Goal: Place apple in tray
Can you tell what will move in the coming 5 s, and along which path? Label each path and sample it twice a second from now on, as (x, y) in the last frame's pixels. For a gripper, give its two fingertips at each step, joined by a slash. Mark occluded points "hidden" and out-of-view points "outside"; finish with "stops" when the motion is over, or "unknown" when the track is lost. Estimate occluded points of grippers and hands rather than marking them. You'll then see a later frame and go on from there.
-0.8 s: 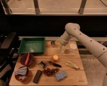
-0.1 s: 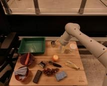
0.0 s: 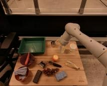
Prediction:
red-yellow apple: (55, 58) (55, 58) (55, 58) (55, 58) (55, 58) (55, 58) (55, 58) (56, 57) (56, 51) (54, 44) (43, 40)
robot's right gripper: (61, 53)/(56, 44) (61, 53)/(56, 44) (61, 53)/(56, 44) (62, 53)/(56, 44) (59, 58)/(53, 50) (57, 62)/(51, 53) (55, 63)/(51, 56) (55, 59)/(54, 56) (56, 54)/(55, 54) (53, 45)/(53, 45) (42, 39)/(42, 38)

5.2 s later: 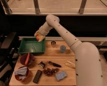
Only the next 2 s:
red-yellow apple: (39, 38) (36, 42) (36, 46) (37, 47) (38, 47)
robot's right gripper: (38, 38)/(38, 38) (35, 42)/(35, 42) (37, 48)/(34, 45) (39, 51)/(34, 43) (40, 51)/(34, 43)

